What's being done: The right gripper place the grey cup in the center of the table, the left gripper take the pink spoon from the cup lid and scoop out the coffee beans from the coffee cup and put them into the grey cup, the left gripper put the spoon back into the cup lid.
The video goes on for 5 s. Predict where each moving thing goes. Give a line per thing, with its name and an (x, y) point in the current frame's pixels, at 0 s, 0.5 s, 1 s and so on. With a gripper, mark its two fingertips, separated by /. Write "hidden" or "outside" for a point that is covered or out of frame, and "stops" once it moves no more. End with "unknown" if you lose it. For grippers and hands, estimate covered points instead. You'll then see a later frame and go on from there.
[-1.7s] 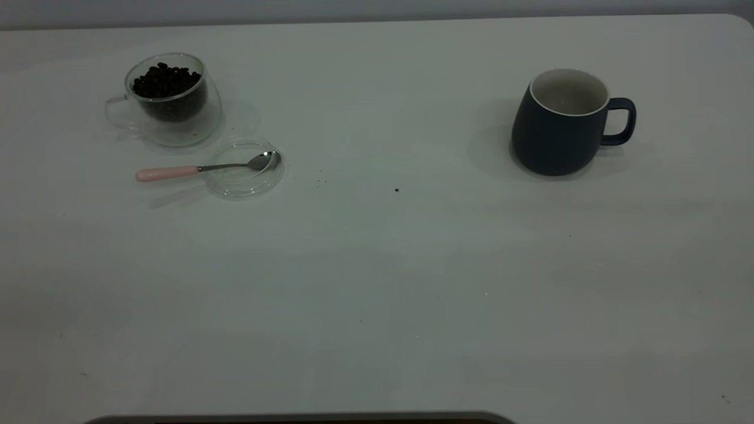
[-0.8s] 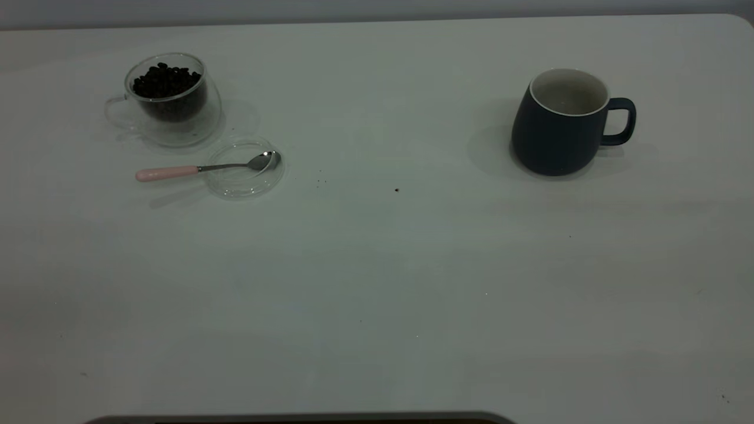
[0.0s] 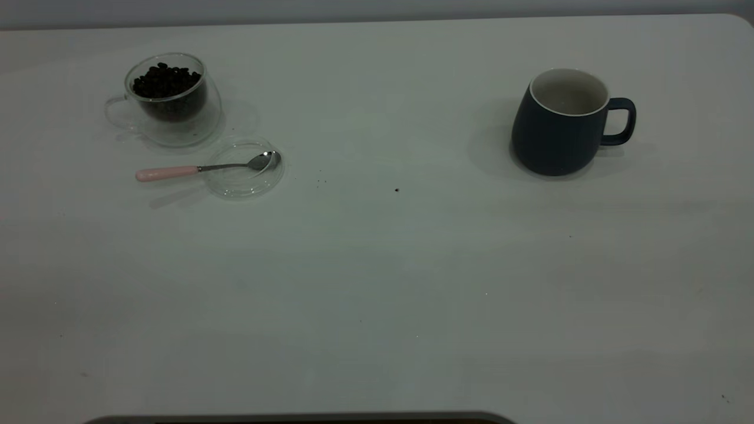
dark grey mug: (570, 122) (570, 122) (570, 122) (570, 122) (570, 121) (551, 121) (438, 133) (363, 140) stops
robot's right gripper: outside outside outside (725, 49)/(749, 25) (646, 129)/(651, 100) (603, 127)/(600, 96) (441, 140)/(441, 104) (412, 14)/outside outside outside outside

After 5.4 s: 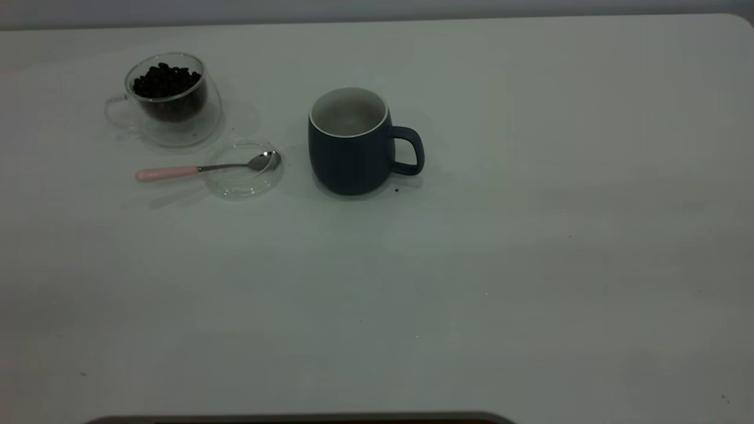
robot's left gripper: outside outside outside outside outside outside outside outside/(13, 30) (74, 145)/(95, 110) (133, 183)/(148, 150) (174, 177)/(189, 141)

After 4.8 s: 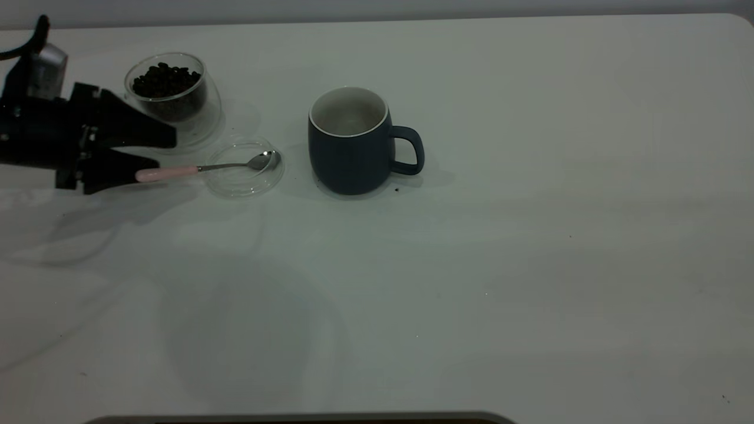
pink-handled spoon: (209, 167) (209, 167) (209, 166) (211, 158) (211, 153) (198, 143) (137, 39) (105, 41) (107, 57) (123, 77) (121, 79)
robot's left gripper: (158, 172)/(174, 138) (177, 188)/(193, 150) (181, 179)/(192, 141) (183, 165)/(189, 137) (185, 159)/(187, 152) (168, 144)/(171, 136) (103, 29)/(105, 22) (62, 16)/(66, 13) (70, 39)/(74, 36) (94, 66)/(97, 63) (84, 72)/(86, 67)

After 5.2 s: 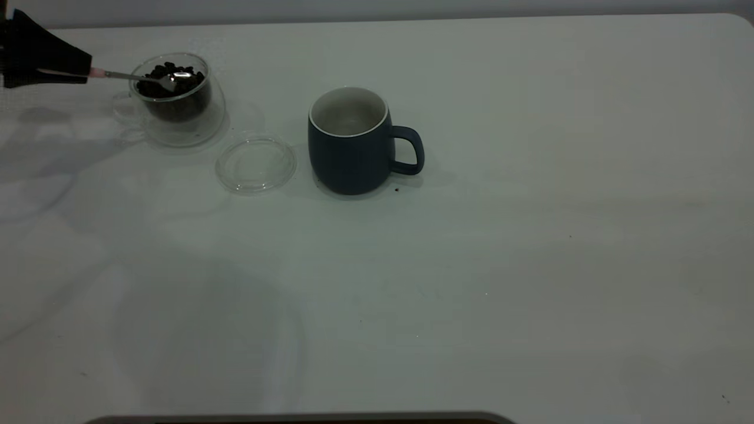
pink-handled spoon: (117, 77) (118, 81) (111, 79) (108, 73) (115, 66) (132, 61) (186, 59) (237, 60) (271, 74) (282, 81) (244, 34)
robot's left gripper: (83, 69)/(85, 64) (94, 82)/(94, 75) (76, 75)/(77, 69) (74, 74)/(74, 67) (75, 69)/(76, 62) (87, 54)/(87, 46) (141, 47)/(141, 39) (208, 54)/(209, 46) (242, 63)/(244, 56) (257, 74)/(259, 73) (209, 20)/(211, 16)

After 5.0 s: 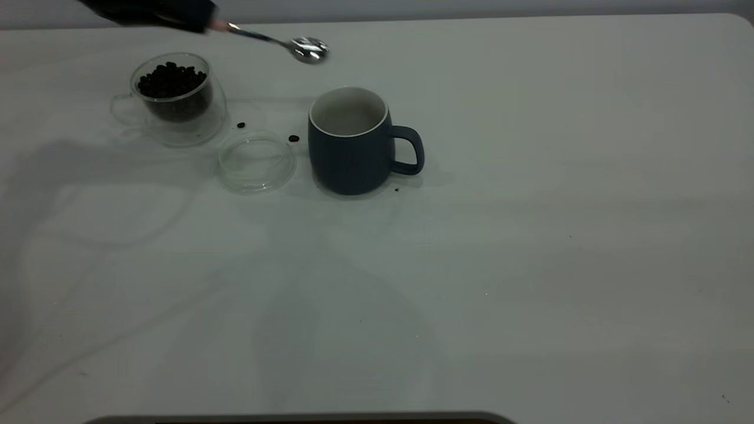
pink-handled spoon: (244, 34) (148, 74) (163, 119) (182, 133) (201, 147) (221, 161) (226, 166) stops
robot's left gripper: (209, 20)/(211, 16) (108, 59)/(111, 53) (130, 114)/(133, 107) (162, 155)/(164, 149) (182, 166)/(185, 160) (193, 166)/(198, 157) (189, 172)/(202, 152) (162, 115)/(179, 95) (178, 35)/(203, 18) outside outside

